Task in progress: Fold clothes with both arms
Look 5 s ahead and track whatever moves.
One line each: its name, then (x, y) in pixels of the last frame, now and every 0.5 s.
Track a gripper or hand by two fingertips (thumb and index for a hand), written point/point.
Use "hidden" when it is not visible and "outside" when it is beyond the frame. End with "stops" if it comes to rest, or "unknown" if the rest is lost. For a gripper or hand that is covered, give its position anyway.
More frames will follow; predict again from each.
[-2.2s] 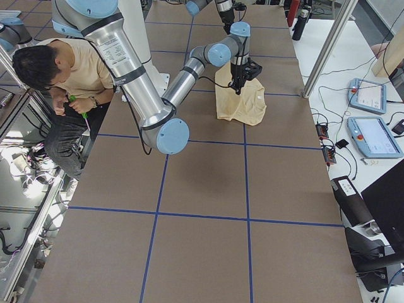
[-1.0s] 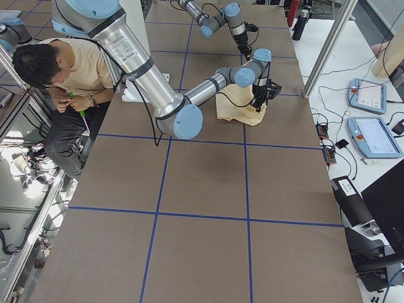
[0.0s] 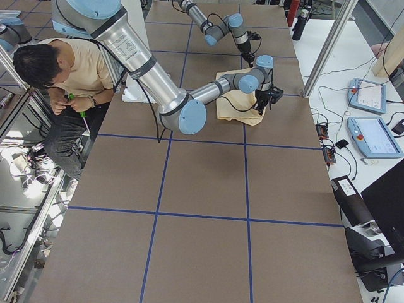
pale yellow shirt: (241, 97) (241, 97) (241, 97) (241, 97) (241, 97) (241, 97) (241, 97) (239, 98) (233, 101) (215, 105) (197, 107)
hand on the left: (69, 100)/(66, 109) (69, 101)/(65, 109) (68, 101)/(65, 109) (67, 102)/(64, 109) (66, 102)/(64, 109) (66, 102)/(64, 109) (66, 102)/(64, 109) (66, 102)/(64, 109) (68, 101)/(66, 108) (69, 99)/(66, 106) (65, 94)/(62, 101)
robot's left gripper: (252, 67)/(252, 67) (252, 68)/(252, 68) (251, 67)/(253, 68) (255, 62)/(258, 63) (256, 60)/(259, 61) (256, 60)/(259, 61) (256, 60)/(259, 60) (256, 60)/(258, 60) (255, 60)/(258, 60) (255, 57)/(257, 57) (246, 53)/(249, 53)
robot's right gripper: (260, 114)/(260, 115) (260, 114)/(260, 114) (263, 108)/(259, 112) (255, 105)/(248, 112) (241, 107)/(233, 114) (231, 110)/(222, 117) (224, 112)/(215, 119) (221, 116)/(219, 117) (216, 114)/(215, 114) (182, 106)/(181, 106) (162, 100)/(159, 102)

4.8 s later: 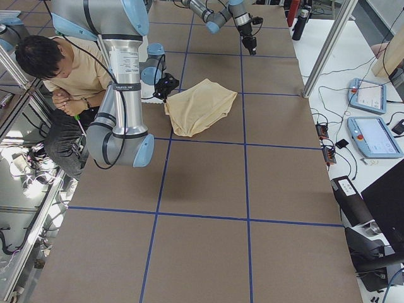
pale yellow shirt: (198, 107) (196, 107) (196, 107) (196, 107) (196, 107) (196, 107) (197, 107) (204, 101) (219, 91) (221, 90) (223, 90)
hand on the left: (68, 97)/(66, 104) (61, 90)/(58, 97) (58, 91)/(55, 98) (58, 91)/(55, 98) (58, 92)/(56, 99) (58, 97)/(56, 104) (57, 98)/(55, 105) (57, 99)/(55, 106) (59, 101)/(56, 107) stops
hand on the right: (66, 102)/(64, 109) (60, 93)/(57, 99) (58, 94)/(55, 101) (58, 95)/(55, 102) (58, 96)/(55, 102) (58, 101)/(55, 108) (57, 102)/(55, 109) (57, 103)/(55, 109) (59, 103)/(57, 110) stops
robot's left gripper: (252, 55)/(254, 55) (232, 55)/(236, 55) (213, 69)/(218, 69) (205, 77)/(209, 78) (203, 80)/(207, 81) (204, 81)/(206, 82) (206, 79)/(207, 79) (219, 73)/(219, 73) (245, 68)/(245, 69) (258, 69)/(259, 70) (249, 59)/(251, 61)
robot's right gripper: (165, 102)/(165, 102) (174, 94)/(166, 100) (206, 84)/(193, 93) (219, 85)/(207, 95) (221, 85)/(209, 95) (221, 86)/(209, 95) (222, 88)/(209, 97) (222, 89)/(209, 98) (222, 89)/(210, 98) (224, 84)/(212, 93) (218, 80)/(208, 90)

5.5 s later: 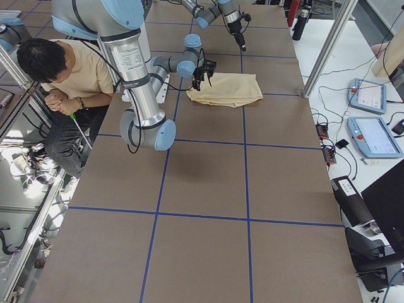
green-handled stick: (77, 125) (77, 124) (77, 124) (77, 124) (77, 124) (74, 126) (72, 127) (72, 132) (71, 136) (71, 140) (70, 141)
hand on the left: (61, 99)/(59, 105) (62, 99)/(59, 105) (62, 98)/(59, 105) (62, 98)/(60, 105) (62, 98)/(59, 105) (58, 93)/(56, 100) (55, 89)/(53, 96) (53, 96)/(51, 103) (52, 102)/(50, 109) (50, 109)/(48, 116) (50, 109)/(48, 116)
hand on the right: (62, 102)/(59, 108) (62, 101)/(60, 108) (63, 101)/(60, 107) (63, 101)/(60, 107) (62, 100)/(60, 107) (59, 97)/(56, 103) (56, 93)/(52, 100) (54, 99)/(51, 106) (53, 106)/(49, 112) (51, 112)/(48, 118) (51, 112)/(48, 118)
robot's left gripper: (242, 50)/(245, 51) (241, 48)/(243, 49) (241, 48)/(243, 49) (241, 48)/(243, 49) (241, 48)/(243, 49) (241, 48)/(243, 50) (241, 48)/(243, 49) (241, 48)/(243, 49) (241, 48)/(243, 49) (239, 48)/(242, 49) (223, 51)/(227, 51)
robot's right gripper: (202, 81)/(198, 91) (198, 86)/(190, 94) (200, 89)/(189, 95) (199, 92)/(190, 96) (199, 93)/(190, 97) (199, 94)/(189, 98) (199, 95)/(189, 99) (197, 96)/(190, 99) (197, 96)/(196, 96) (197, 91)/(196, 91) (193, 92)/(193, 92)

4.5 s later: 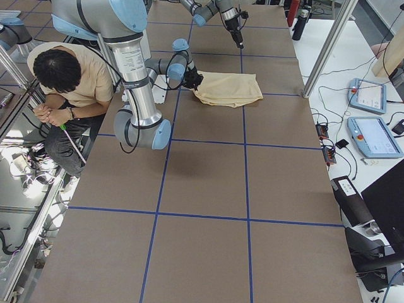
green-handled stick: (71, 140) (70, 141) (69, 139) (68, 136) stops
hand on the left: (50, 109)/(48, 116) (50, 109)/(48, 116) (51, 105)/(49, 111) (56, 94)/(51, 98) (59, 85)/(52, 87) (58, 86)/(50, 88) (60, 86)/(53, 88) stops
robot's left gripper: (239, 48)/(242, 49) (223, 51)/(227, 51) (206, 62)/(211, 62) (198, 69)/(204, 70) (194, 72)/(199, 73) (195, 74)/(197, 74) (195, 66)/(195, 66) (190, 54)/(190, 54) (200, 56)/(200, 56) (216, 58)/(217, 58) (230, 60)/(230, 60)
robot's right gripper: (197, 91)/(196, 91) (193, 92)/(193, 92) (191, 92)/(191, 92) (191, 92)/(191, 92) (191, 92)/(191, 92) (191, 91)/(191, 91) (191, 90)/(191, 90) (190, 81)/(190, 81) (206, 80)/(206, 80) (223, 83)/(223, 83) (234, 83)/(233, 83)

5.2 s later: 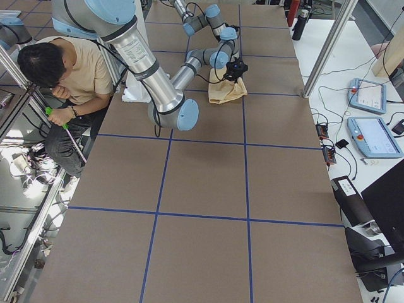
hand on the right: (52, 111)/(49, 117) (53, 111)/(49, 118) (53, 111)/(49, 118) (53, 111)/(49, 118) (53, 111)/(49, 118) (54, 112)/(50, 119) (53, 112)/(50, 118) (52, 112)/(49, 118) (56, 112)/(53, 118) (60, 108)/(57, 115) (65, 102)/(62, 108)
robot's left gripper: (233, 61)/(233, 61) (242, 64)/(245, 64) (259, 58)/(263, 58) (254, 50)/(257, 50) (243, 31)/(244, 34) (237, 7)/(233, 13) outside outside stops
robot's right gripper: (236, 84)/(236, 84) (245, 87)/(245, 87) (267, 85)/(260, 90) (270, 95)/(260, 104) (266, 113)/(261, 125) (257, 149)/(258, 166) (242, 179)/(246, 199) (239, 175)/(244, 196) (224, 179)/(227, 200) (214, 178)/(216, 199) (212, 180)/(214, 201)

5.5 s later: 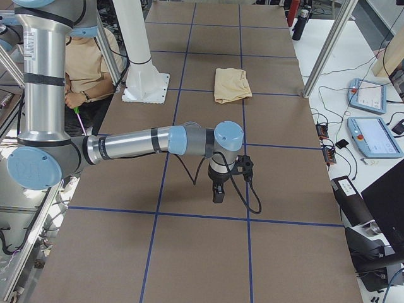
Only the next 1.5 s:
hand on the right: (69, 96)/(66, 102) (72, 101)/(70, 110) (75, 106)/(74, 117) (78, 111)/(78, 124)

